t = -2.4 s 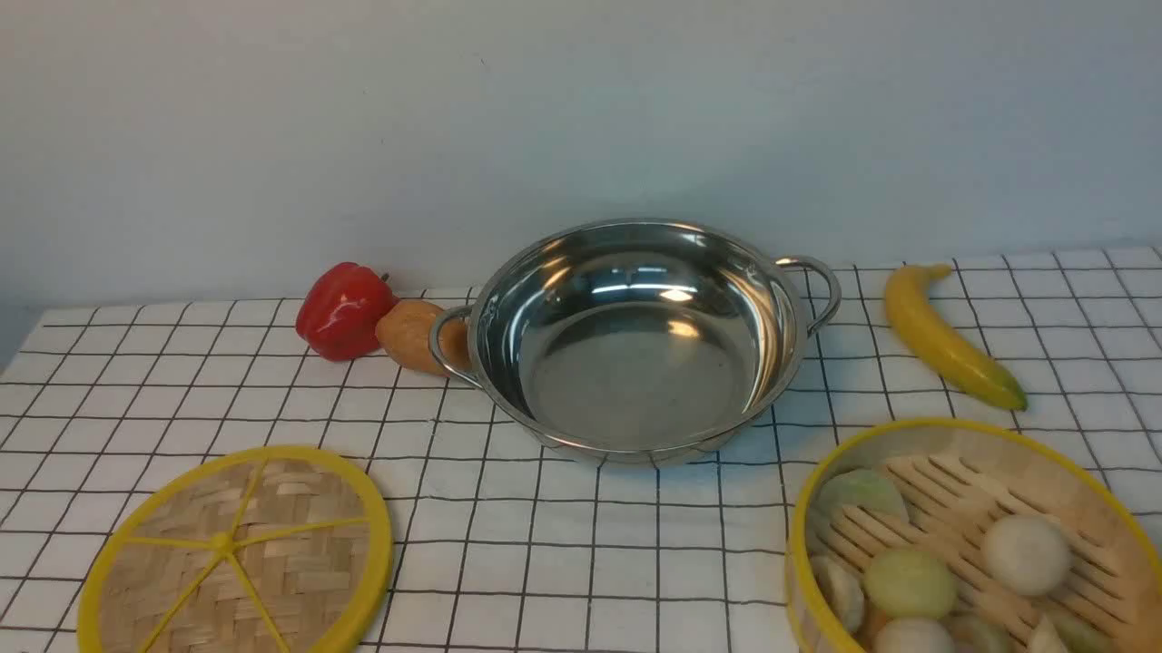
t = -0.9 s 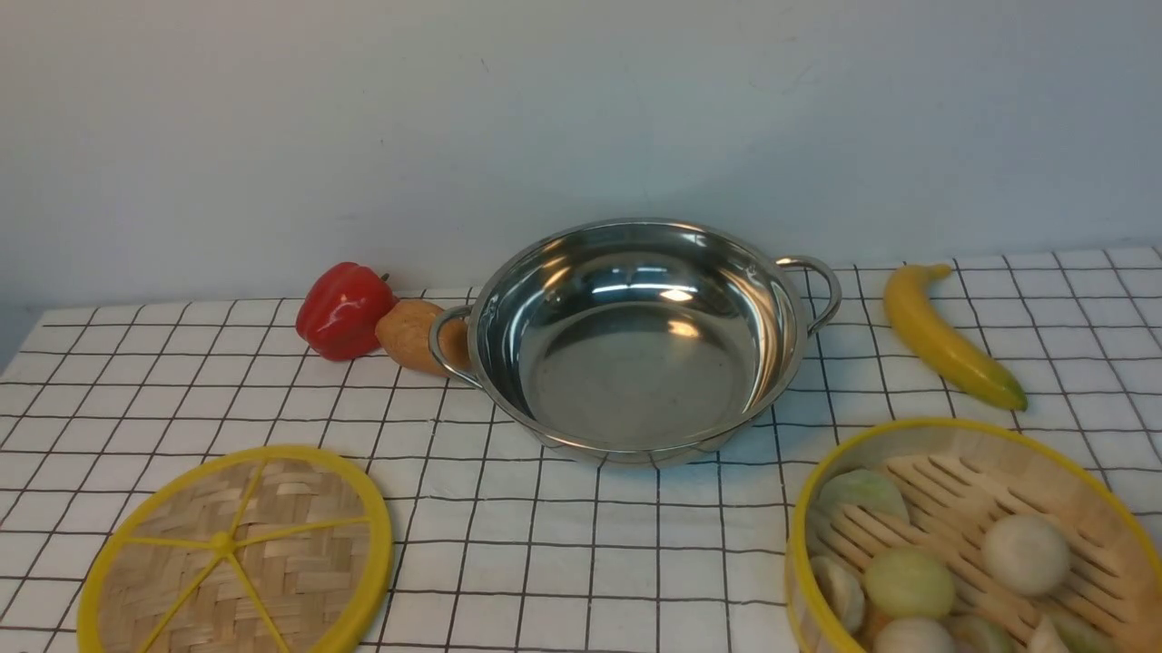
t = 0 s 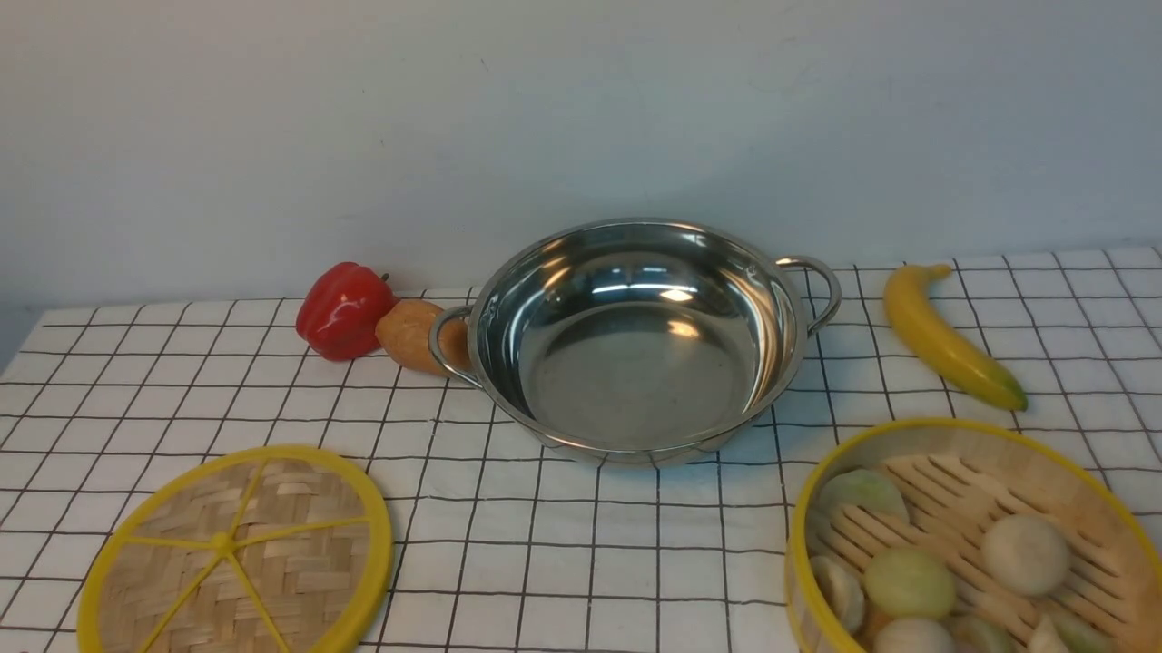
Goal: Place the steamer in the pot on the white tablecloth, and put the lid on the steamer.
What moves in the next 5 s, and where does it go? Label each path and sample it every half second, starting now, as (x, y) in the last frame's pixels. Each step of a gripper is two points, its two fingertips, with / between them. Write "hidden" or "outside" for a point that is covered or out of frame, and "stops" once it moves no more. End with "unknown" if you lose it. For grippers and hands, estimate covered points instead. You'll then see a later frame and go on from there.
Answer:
robot's left gripper: outside outside (34, 633)/(120, 631) outside/(53, 567) (8, 576)/(101, 587) (14, 578)/(109, 595) (21, 590)/(115, 609) stops
robot's right gripper: outside outside outside outside outside (1141, 561)/outside (1128, 571)/outside (1136, 557)/outside (1110, 561)/(1147, 555) (1112, 562)/(1147, 557) (1133, 572)/outside

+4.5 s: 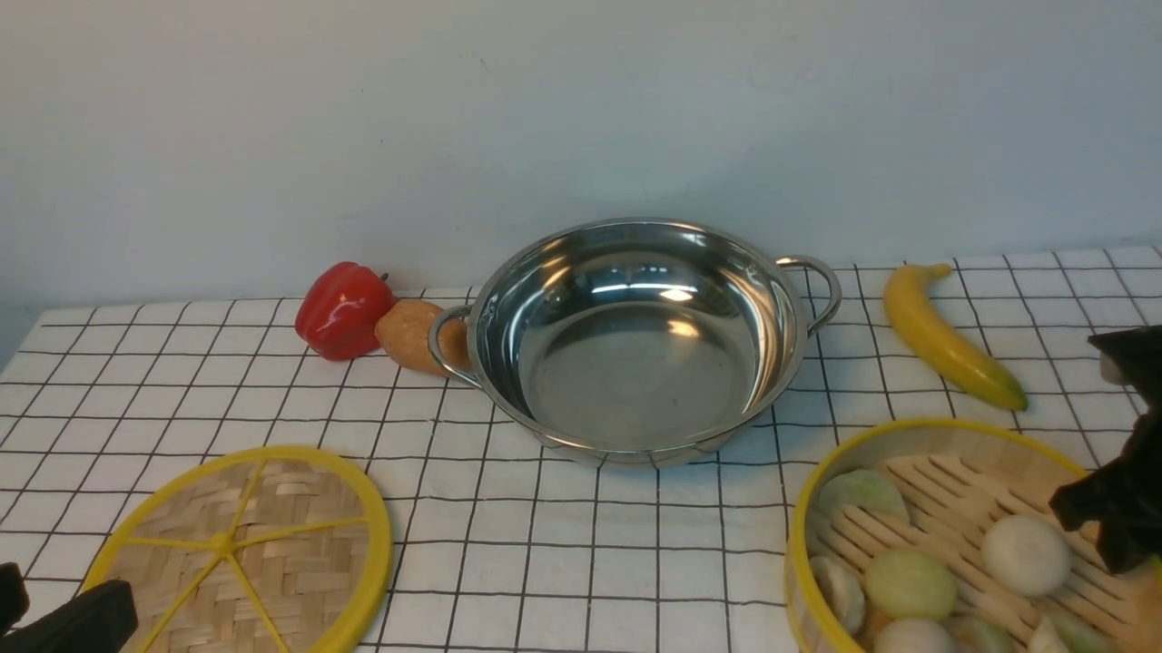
yellow-rimmed bamboo steamer with buns: (982, 568) (986, 568) (982, 547) (968, 493) (954, 440) (918, 421) (779, 351) (666, 290) (635, 292) (635, 311) (640, 322)
robot's left gripper: (22, 590)/(116, 609) (22, 590)/(116, 609) (22, 590)/(116, 609) (22, 590)/(116, 609) (23, 590)/(117, 609) (41, 598)/(133, 616) (50, 599)/(141, 620) (56, 614)/(146, 636) (61, 627)/(151, 650) (61, 627)/(151, 650) (64, 636)/outside
robot's right gripper: (1112, 562)/(1147, 557) (1133, 572)/outside (1150, 568)/outside (1151, 539)/outside (1098, 367)/(1115, 364) (1064, 360)/(1080, 358) (917, 277)/(932, 273) (778, 240)/(790, 238) (743, 237)/(755, 236) (744, 267)/(756, 266) (750, 282)/(762, 280)

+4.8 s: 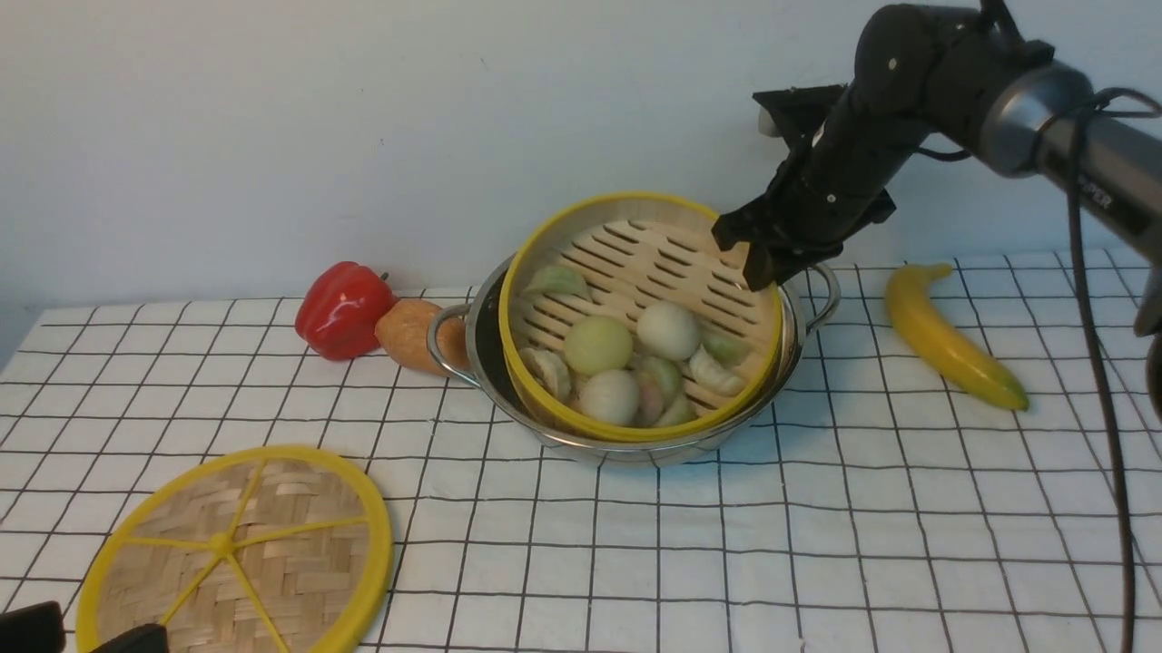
robot's left gripper: (62, 629)/(151, 651) (65, 639)/outside (66, 642)/outside outside stops
robot's right gripper: (750, 283)/(762, 281) (744, 280)/(761, 277) (741, 278)/(760, 275) (736, 275)/(773, 267) (785, 140)/(800, 136) (776, 180)/(776, 180) (827, 63)/(827, 63) outside outside outside outside

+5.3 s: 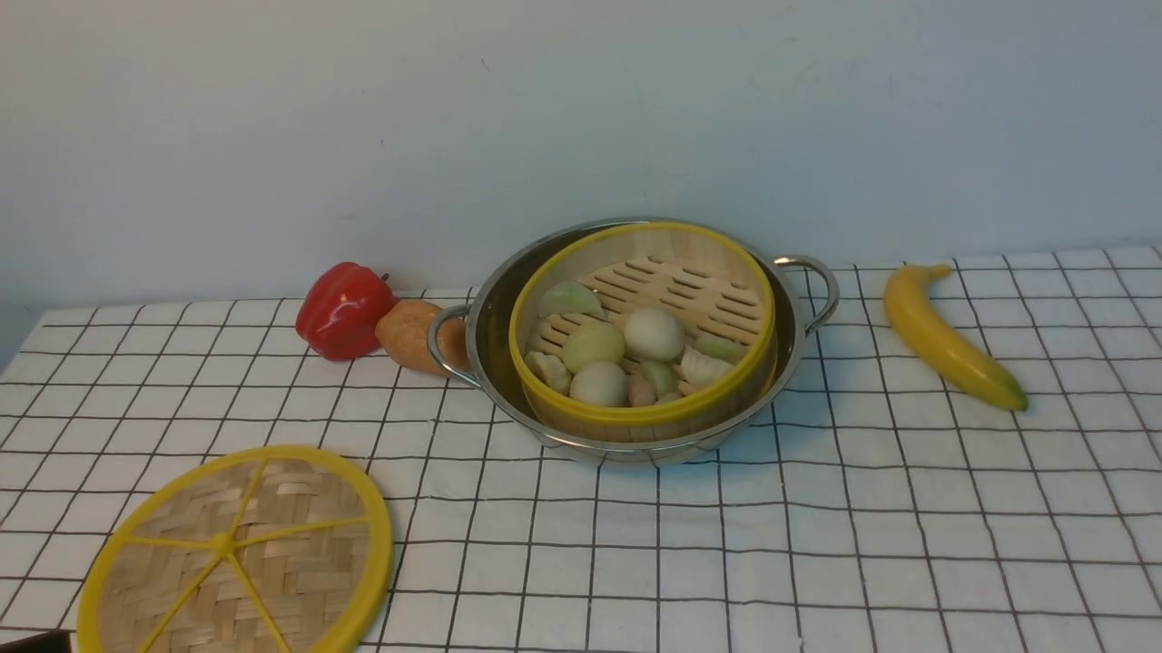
robot's left gripper: outside outside outside outside outside (46, 598)/(139, 623) (91, 642)/outside (56, 560)/(140, 574) (156, 510)/(221, 527) (191, 525)/(250, 542) (190, 531)/(251, 543)

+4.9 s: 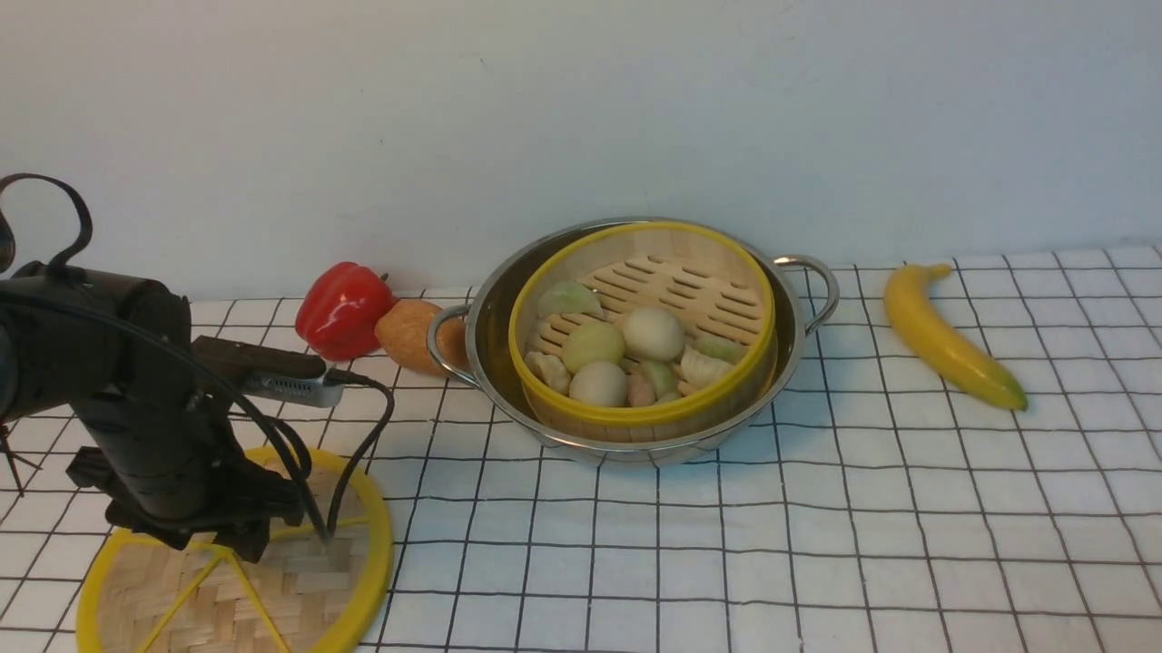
yellow-rimmed woven bamboo lid: (232, 564) (232, 564) (232, 564) (232, 564) (232, 564) (232, 564) (183, 509) (271, 307) (479, 217) (611, 262) (632, 285)
robot's left gripper: (195, 532)/(255, 545) (193, 531)/(242, 541) (219, 523)/(234, 526) (206, 527)/(250, 533) (205, 541)/(240, 543) (214, 549)/(231, 550) (144, 508)/(162, 514) (227, 239)/(242, 247) (428, 195)/(437, 203) (582, 238)/(587, 250) (605, 257)/(610, 269)

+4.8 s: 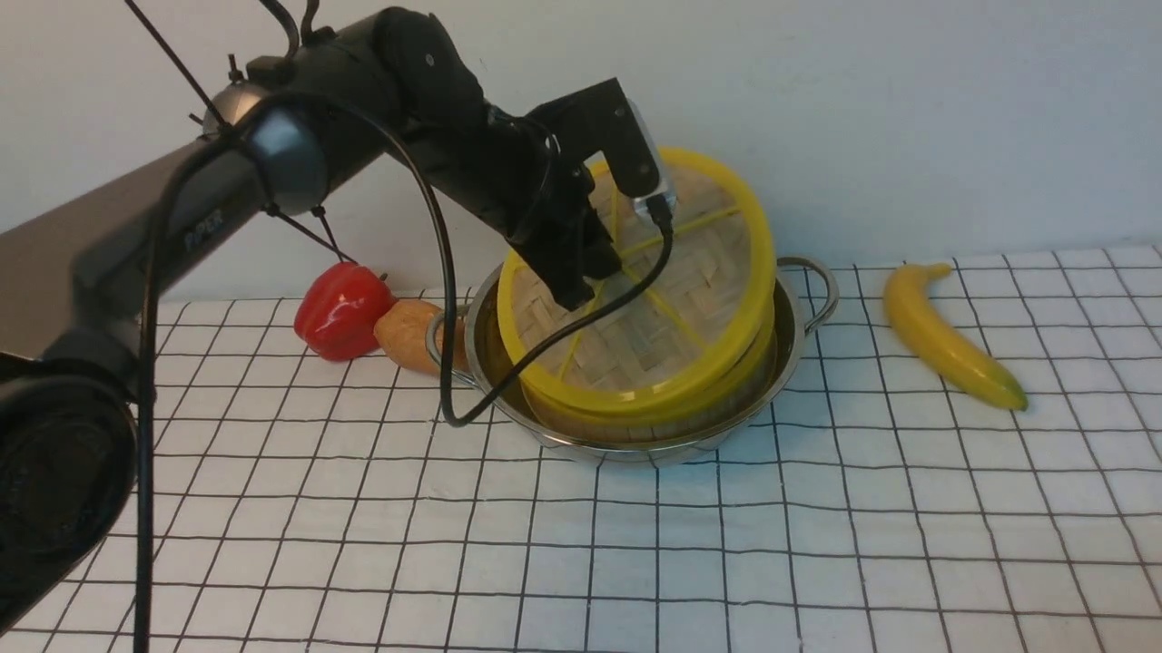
yellow-rimmed woven bamboo lid: (635, 281) (626, 290) (630, 301) (635, 300) (641, 299) (649, 289) (645, 301) (645, 303) (645, 303) (645, 286) (646, 266)
robot's left gripper: (606, 255)/(611, 268) (601, 263)/(605, 276) (604, 271)/(608, 284) (614, 265)/(618, 278) (629, 265)/(632, 278) (636, 253)/(639, 266) (630, 268)/(633, 281) (629, 268)/(632, 280) (629, 268)/(633, 280) (628, 254)/(632, 266) (628, 238)/(632, 250)

